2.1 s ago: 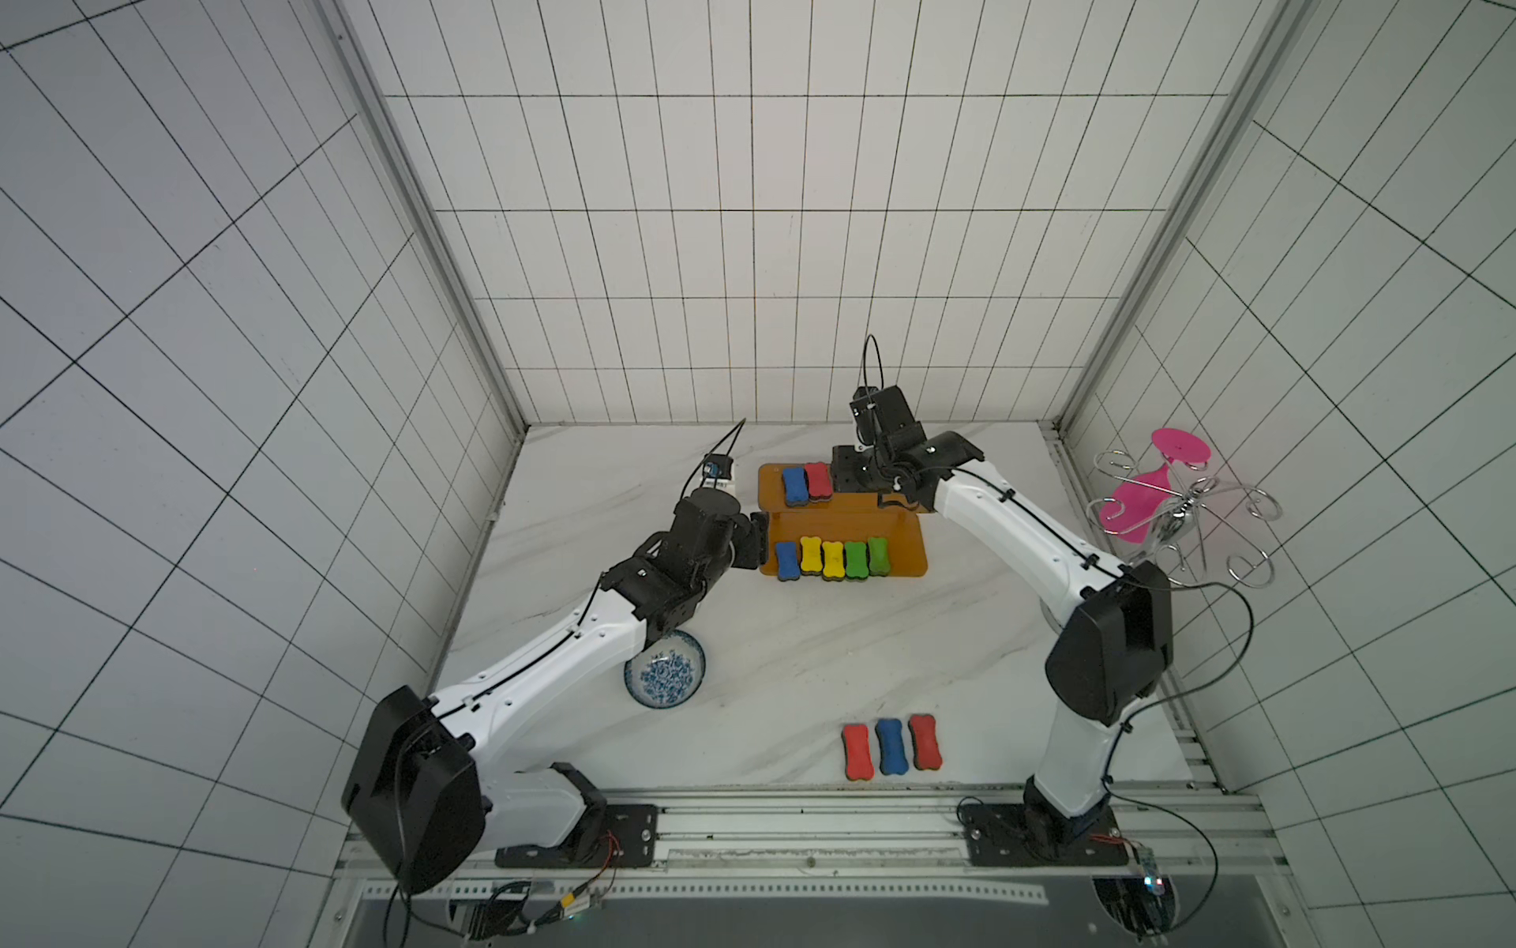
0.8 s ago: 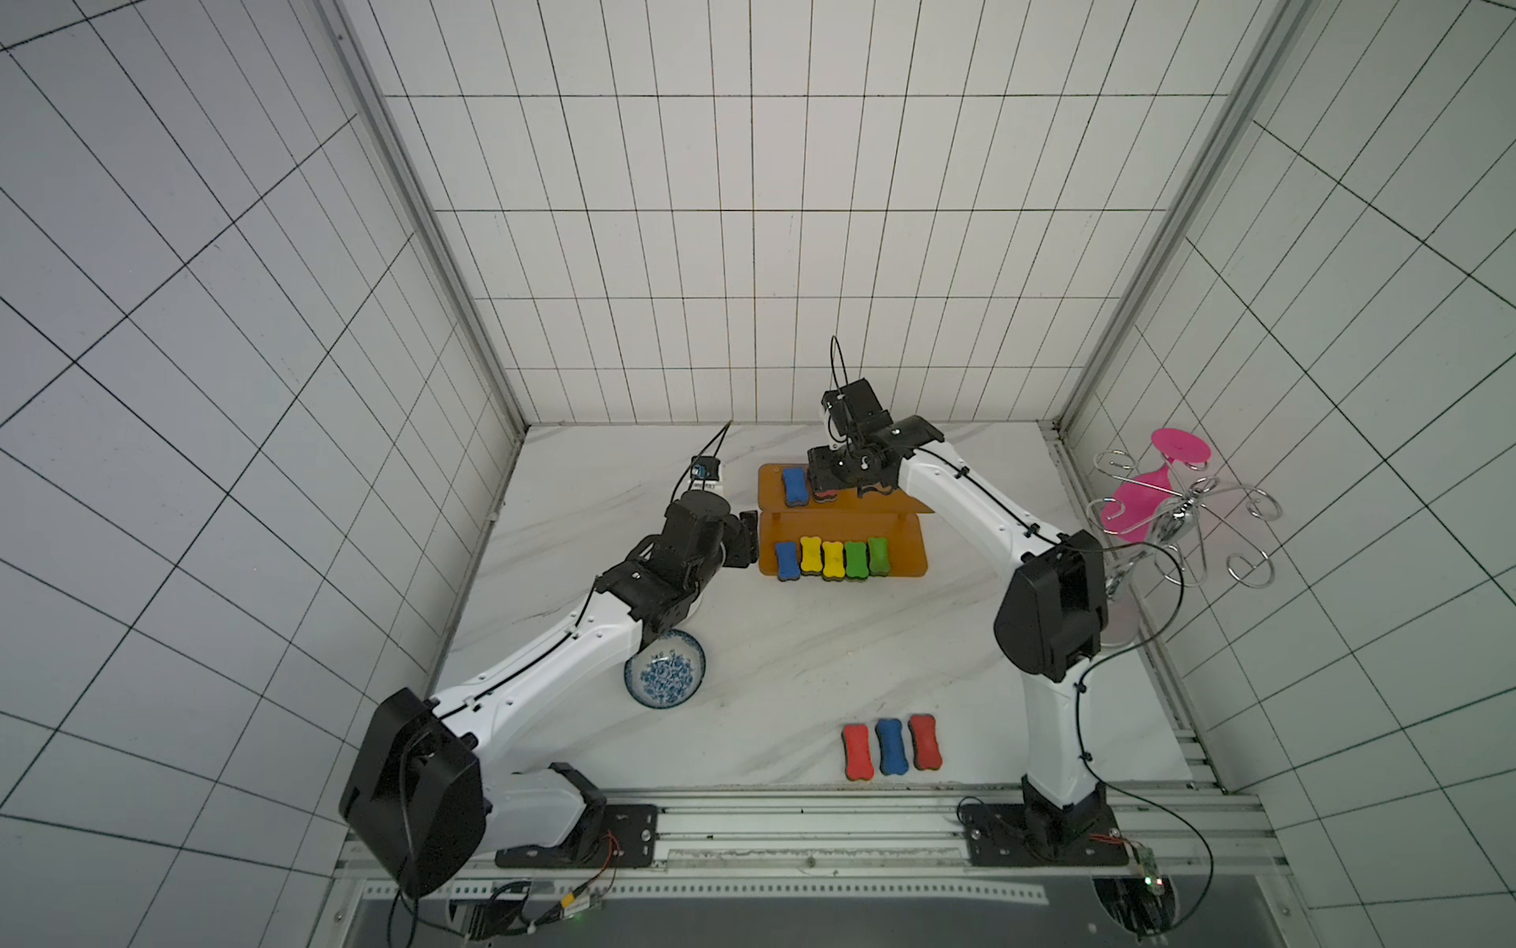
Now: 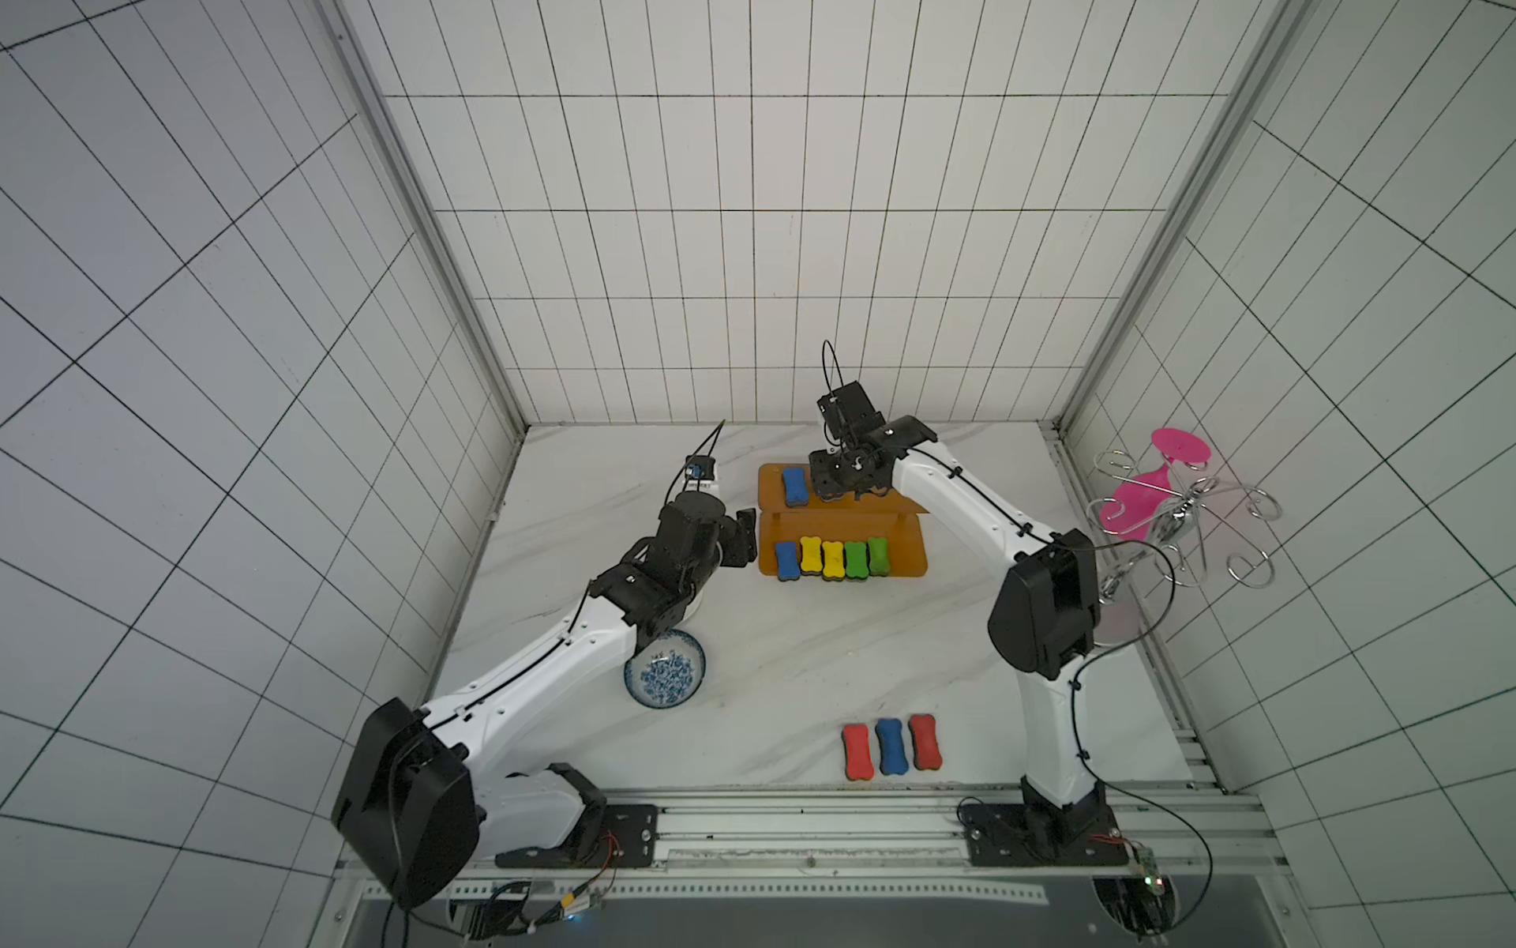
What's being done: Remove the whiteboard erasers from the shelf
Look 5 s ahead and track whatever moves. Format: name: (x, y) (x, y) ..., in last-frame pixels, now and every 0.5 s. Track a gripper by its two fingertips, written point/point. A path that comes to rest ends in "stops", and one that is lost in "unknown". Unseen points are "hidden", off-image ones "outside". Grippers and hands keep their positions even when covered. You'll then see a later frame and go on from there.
robot's left gripper: (710, 513)/(752, 514) (707, 512)/(750, 512) (697, 523)/(740, 523) (678, 546)/(720, 542) (668, 545)/(712, 542) (670, 548)/(714, 545) (670, 549)/(714, 546) (671, 551)/(714, 548) (710, 531)/(749, 525) (726, 510)/(765, 505) (761, 469)/(798, 463)
robot's right gripper: (815, 478)/(841, 474) (826, 478)/(843, 477) (835, 515)/(854, 515) (812, 699)/(832, 697) (807, 722)/(829, 723) (813, 738)/(837, 738) (810, 744)/(841, 744) (808, 737)/(840, 734) (833, 622)/(862, 615) (886, 574)/(912, 572) (877, 578)/(901, 577)

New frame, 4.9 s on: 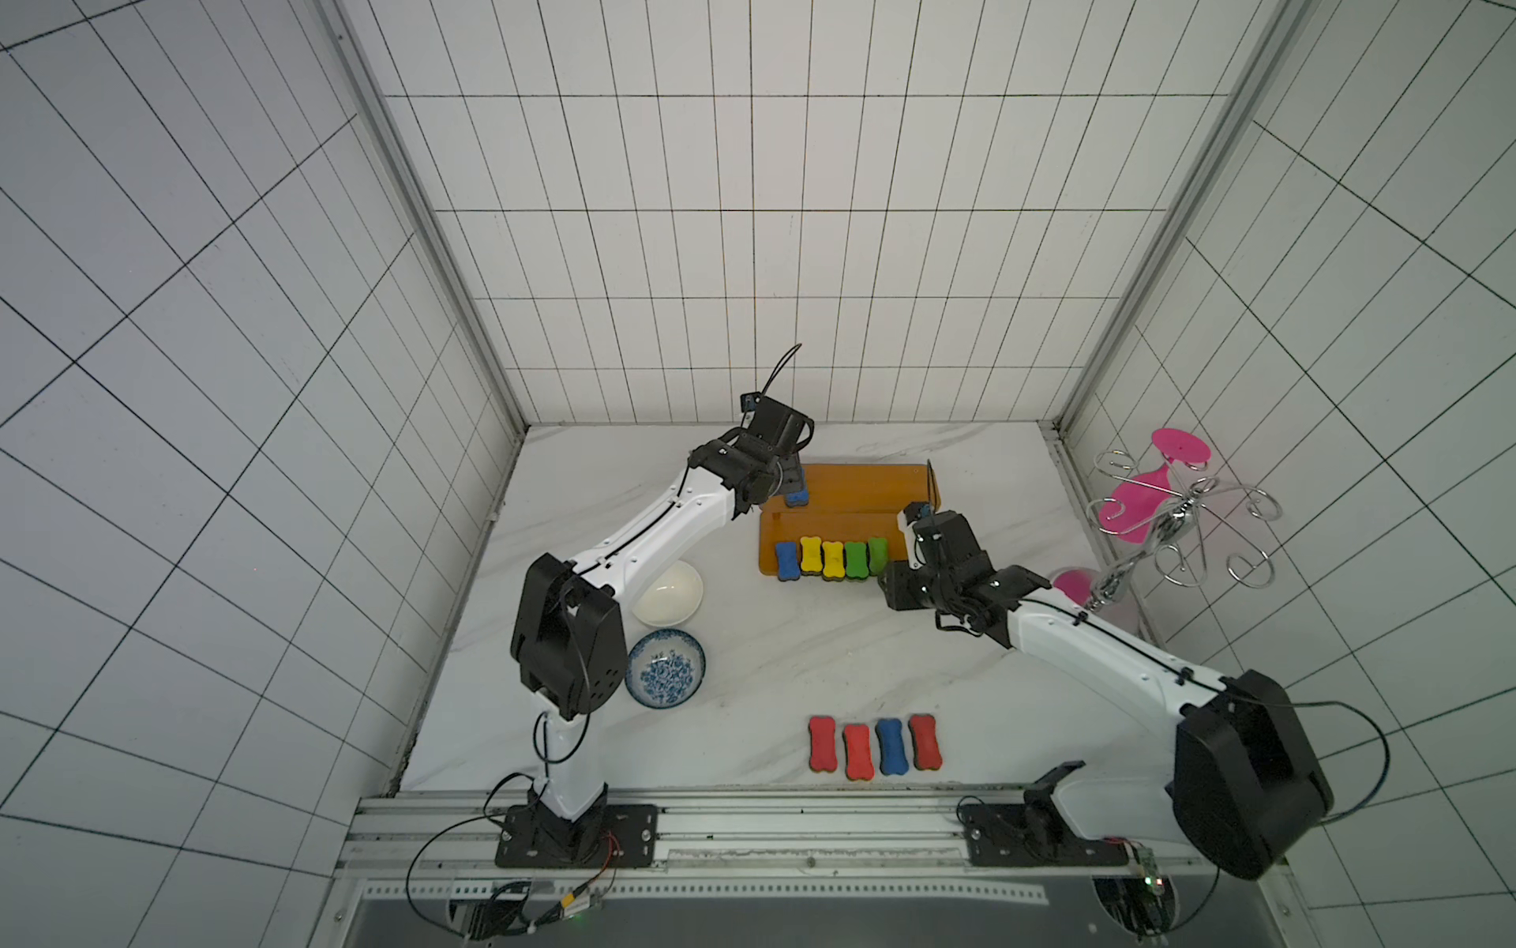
robot's left gripper: (754, 474)/(790, 468) (780, 482)/(816, 479) (783, 483)/(801, 481) (779, 486)/(795, 484) (780, 553)/(799, 552) (766, 684)/(784, 683) (755, 706)/(773, 704) (764, 721)/(783, 720) (776, 719)/(795, 718) stops
robot's right gripper: (880, 579)/(904, 577) (875, 575)/(898, 574) (872, 575)/(895, 575) (877, 574)/(899, 574) (897, 575)/(919, 576) (917, 603)/(939, 604) (910, 623)/(931, 623) stops

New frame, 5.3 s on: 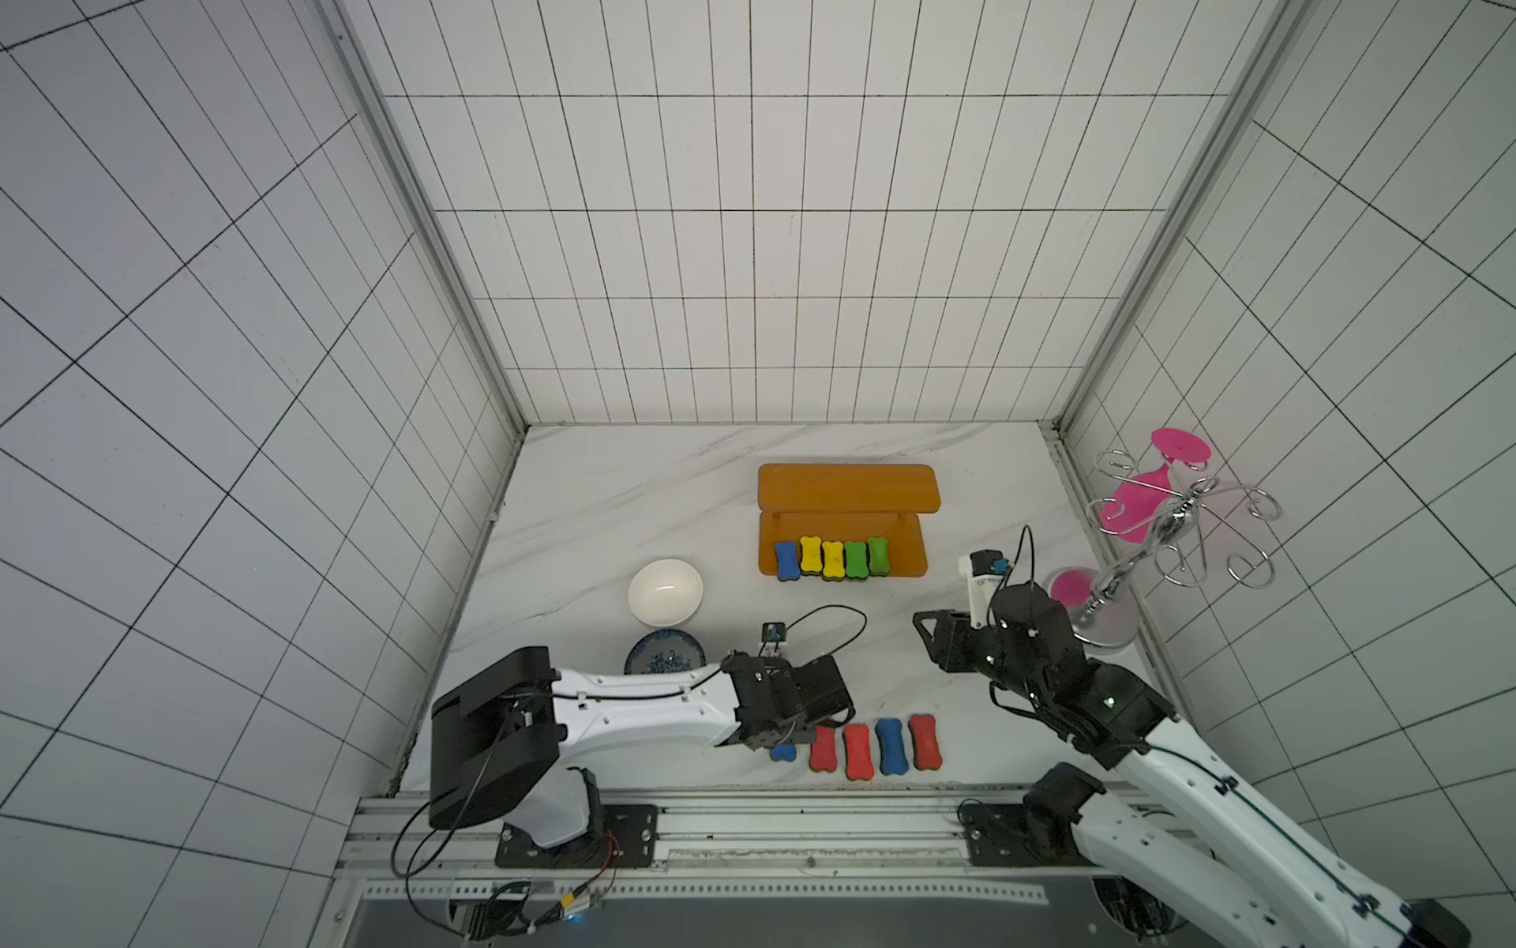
orange two-tier shelf: (846, 517) (846, 517) (846, 517) (846, 517) (846, 517) (846, 517) (846, 517) (850, 518) (835, 511) (818, 504) (815, 502)
green eraser: (879, 557) (879, 557) (879, 557) (879, 557) (879, 557) (879, 557) (879, 557) (883, 558) (871, 543) (859, 528) (857, 526)
robot's left gripper: (771, 716)/(797, 716) (766, 719)/(790, 718) (773, 727)/(788, 727) (774, 732)/(787, 732) (770, 692)/(792, 692) (739, 534)/(783, 528) (745, 459)/(782, 449) (762, 486)/(792, 473) (766, 501)/(788, 491) (741, 509)/(768, 495) (726, 514)/(759, 497)
robot's right gripper: (913, 619)/(936, 620) (913, 619)/(935, 619) (913, 619)/(935, 619) (915, 620)/(937, 621) (912, 616)/(936, 617) (918, 526)/(946, 528) (959, 458)/(988, 469) (927, 476)/(947, 486) (908, 459)/(918, 466) (872, 433)/(886, 439) (913, 433)/(931, 440)

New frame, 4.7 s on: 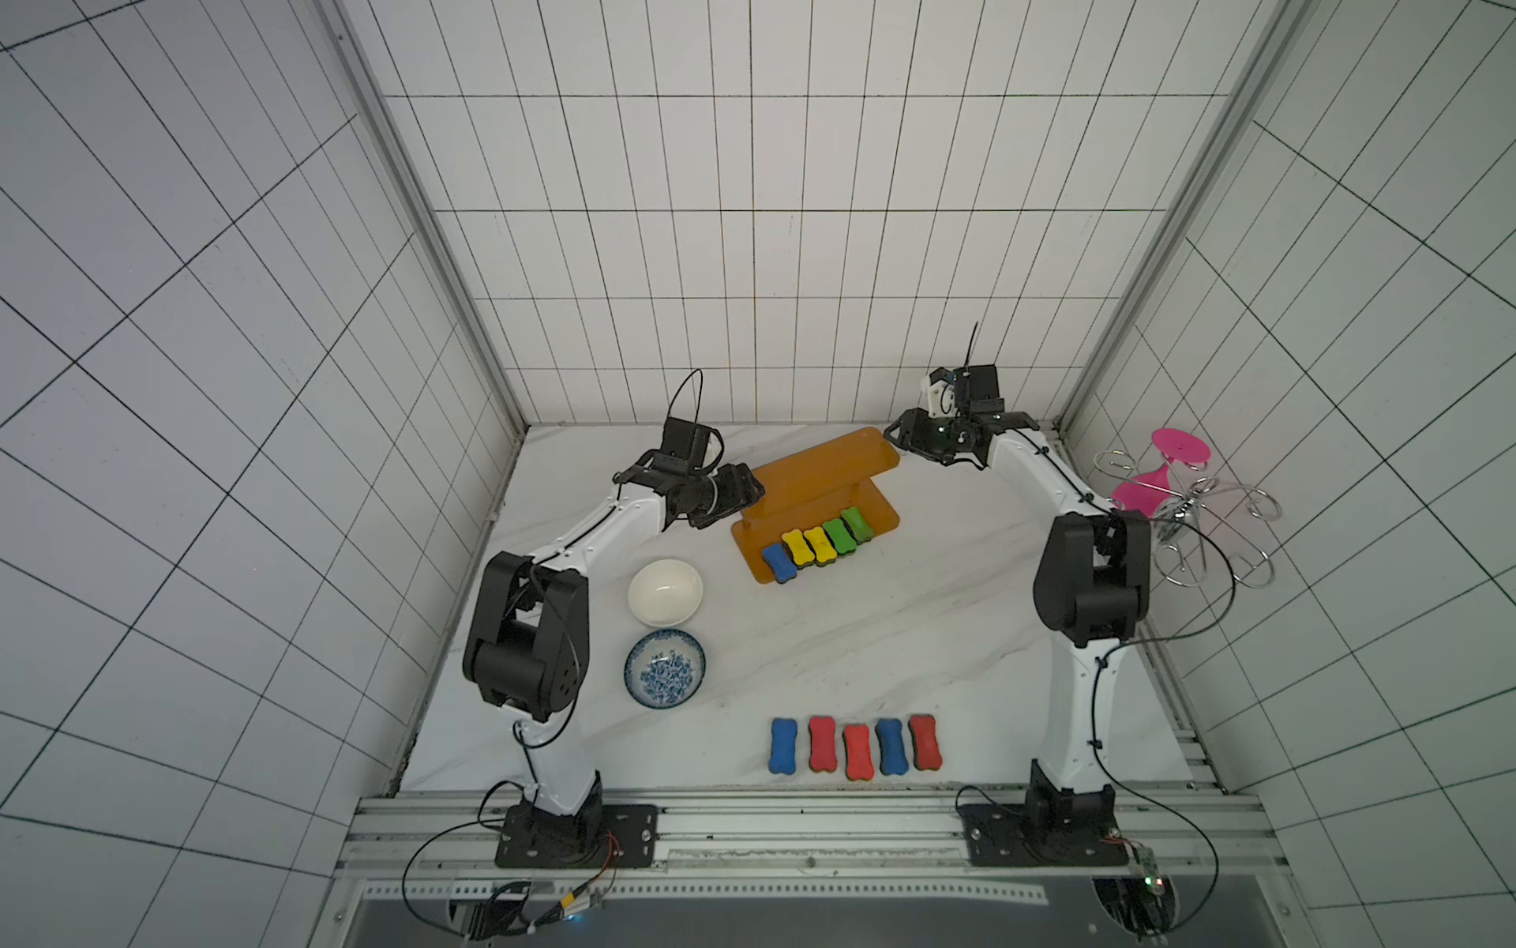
green eraser: (857, 526) (857, 526) (857, 526) (857, 526) (857, 526) (862, 525) (874, 537) (891, 590) (907, 652) (912, 668) (912, 670)
robot's right gripper: (886, 431)/(904, 439) (894, 478)/(909, 485) (871, 517)/(883, 523) (860, 508)/(871, 515) (855, 515)/(864, 519) (860, 515)/(861, 515) (877, 520)/(878, 520) (895, 587)/(896, 587) (913, 650)/(915, 651) (916, 662)/(918, 662) (915, 662)/(920, 664)

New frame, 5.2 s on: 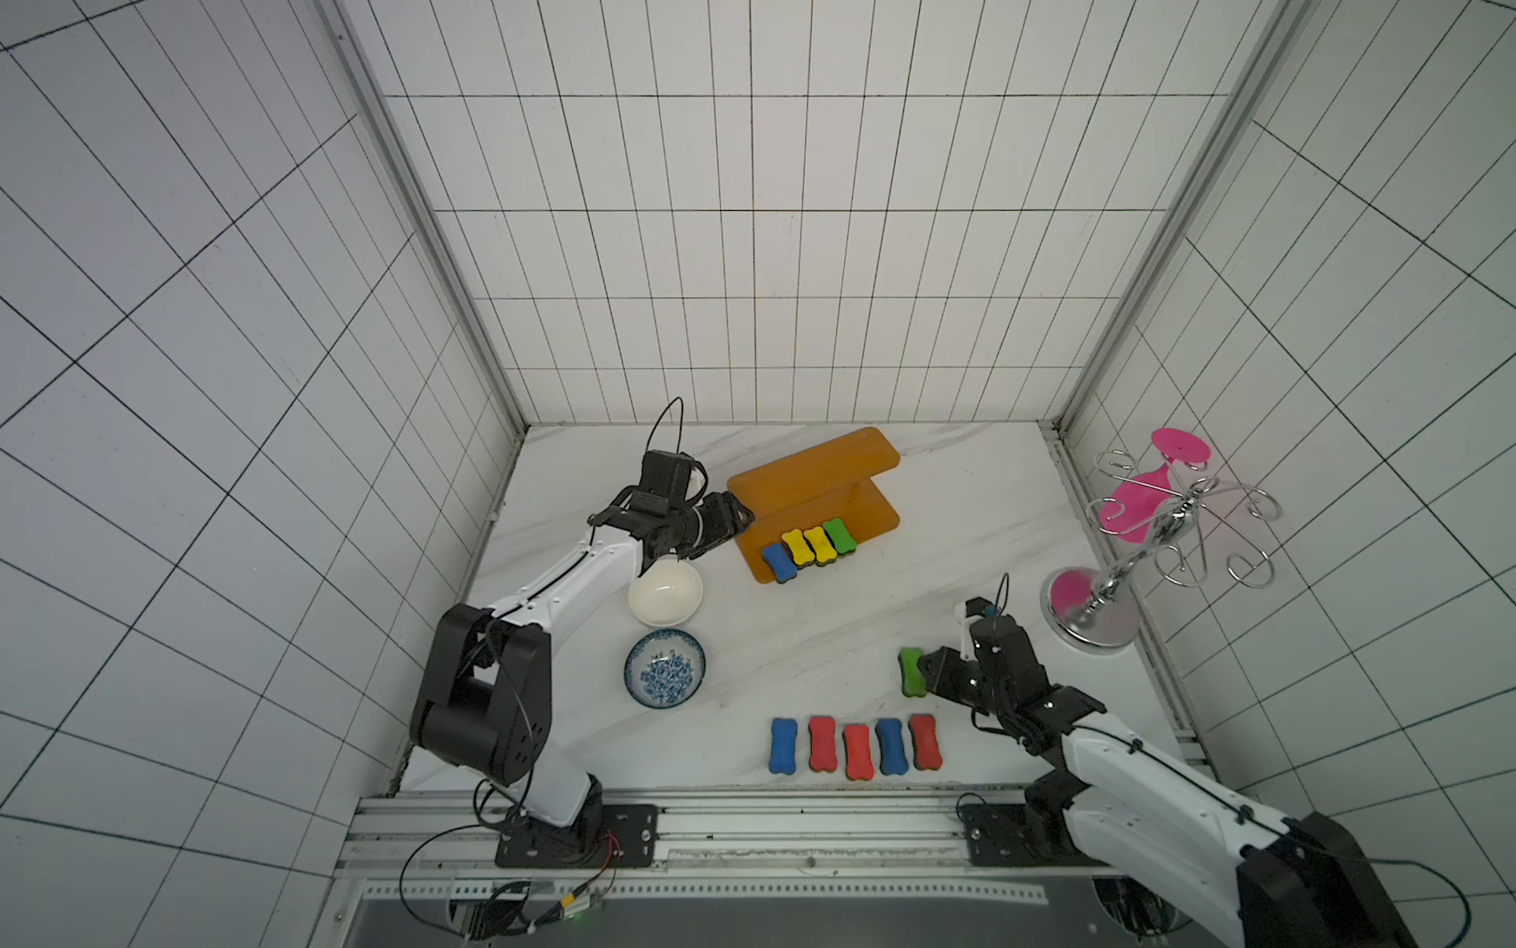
green eraser: (838, 538) (838, 538) (838, 538) (838, 538) (838, 538) (837, 538) (840, 538) (856, 539) (873, 622) (880, 659) (883, 671)
robot's right gripper: (917, 663)/(922, 665) (918, 665)/(930, 669) (876, 572)/(887, 577) (853, 526)/(862, 532) (845, 526)/(854, 531) (837, 529)/(845, 533) (847, 531)/(848, 531) (862, 529)/(863, 529) (886, 623)/(887, 624) (890, 649)/(891, 649) (891, 668)/(892, 668)

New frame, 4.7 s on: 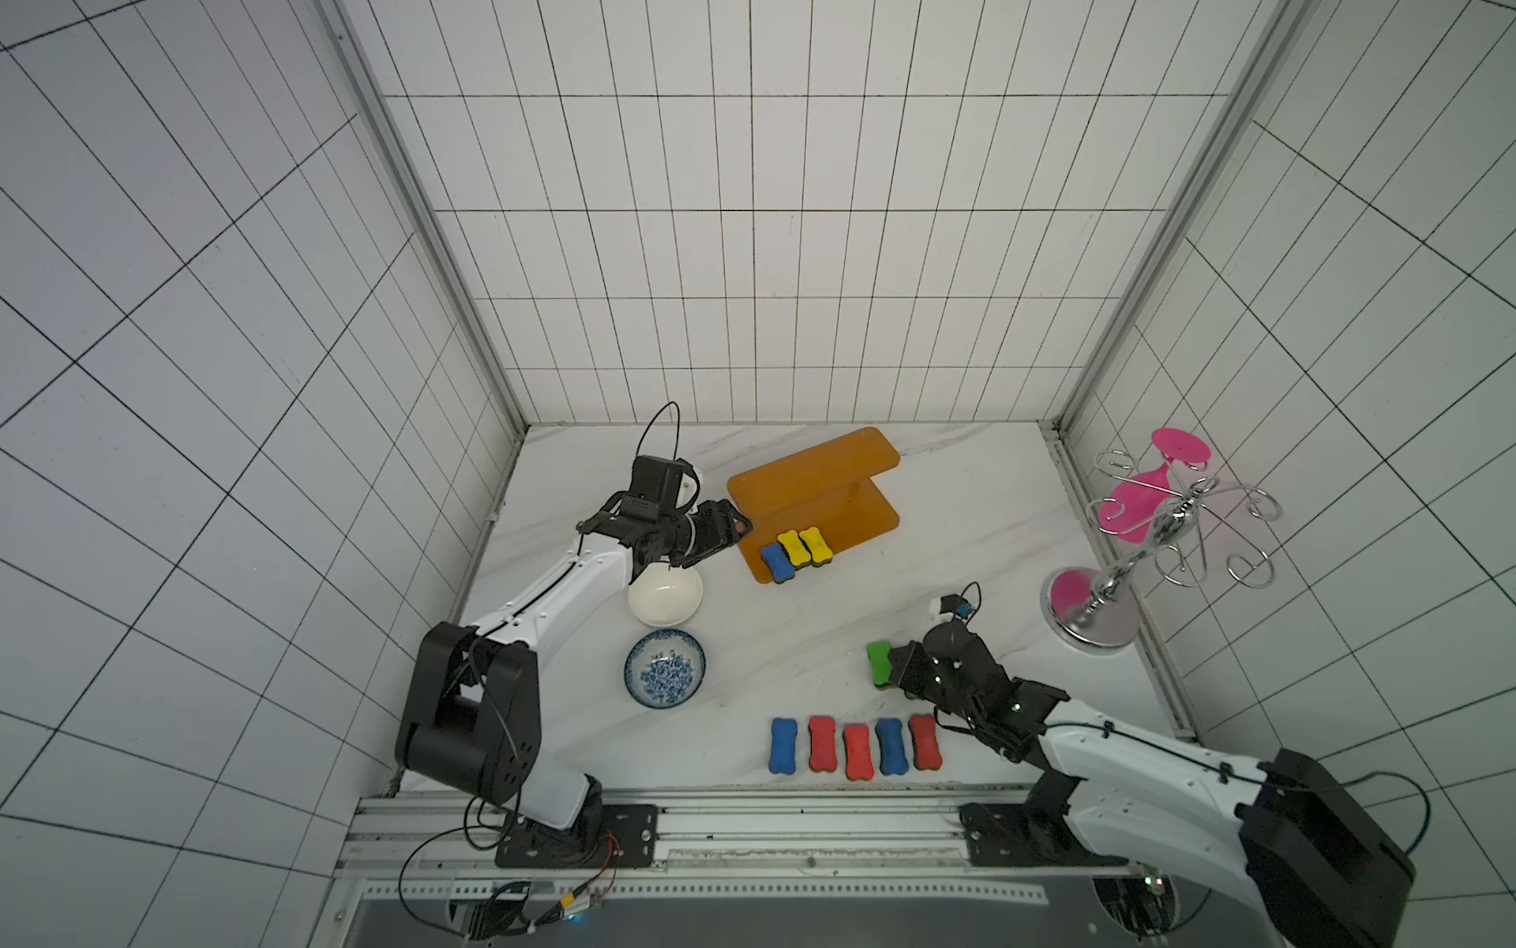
yellow eraser: (815, 545) (815, 545) (815, 545) (815, 545) (815, 545) (815, 545) (815, 545) (827, 540) (836, 588) (842, 627) (847, 665)
robot's left gripper: (721, 543)/(751, 527) (719, 542)/(750, 527) (719, 542)/(750, 527) (719, 536)/(751, 520) (728, 515)/(756, 502) (735, 511)/(754, 502) (735, 511)/(754, 502) (734, 511)/(753, 502) (725, 526)/(748, 516) (719, 544)/(743, 534) (720, 544)/(744, 534)
robot's right gripper: (890, 656)/(891, 656) (893, 669)/(894, 669) (893, 671)/(898, 672) (849, 598)/(860, 600) (829, 536)/(839, 540) (820, 538)/(830, 543) (821, 539)/(825, 541) (834, 533)/(835, 534) (844, 582)/(845, 582) (852, 653)/(853, 653) (857, 669)/(859, 669)

